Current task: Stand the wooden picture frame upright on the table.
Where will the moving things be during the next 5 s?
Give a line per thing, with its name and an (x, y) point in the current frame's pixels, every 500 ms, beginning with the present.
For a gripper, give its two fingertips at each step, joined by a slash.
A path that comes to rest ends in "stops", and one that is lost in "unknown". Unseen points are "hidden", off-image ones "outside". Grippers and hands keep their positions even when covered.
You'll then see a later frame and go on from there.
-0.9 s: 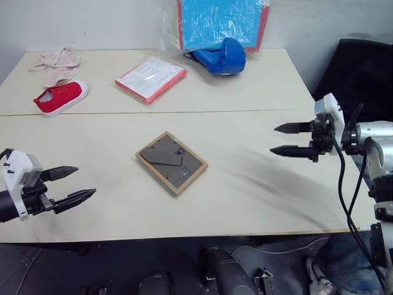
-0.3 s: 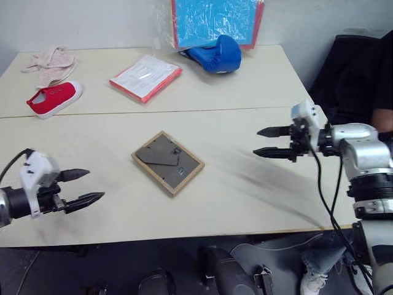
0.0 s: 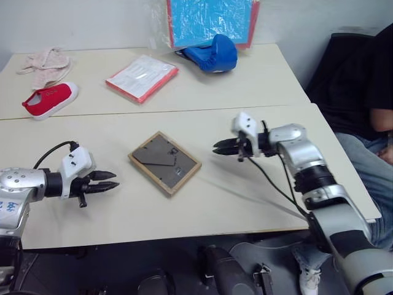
wooden picture frame: (165, 163) (167, 163) (168, 162) (172, 161) (173, 157) (177, 141) (187, 141) (183, 138) (187, 134) (180, 131) (190, 124)
left gripper: (117, 175)/(120, 184) (141, 162)/(142, 165) (132, 175)/(136, 180) (156, 176)/(160, 178) (174, 177)/(177, 176) (176, 168)/(179, 167) (186, 170)/(190, 168) (181, 167)/(184, 166) (184, 164)/(188, 162) (166, 152)/(172, 160) (125, 145)/(138, 165)
right gripper: (213, 146)/(212, 151) (193, 163)/(193, 165) (203, 165)/(203, 166) (199, 167)/(199, 169) (196, 171)/(196, 172) (203, 135)/(200, 151) (179, 127)/(171, 154) (233, 122)/(227, 154) (205, 132)/(204, 126) (195, 128)/(194, 117) (198, 134)/(196, 140)

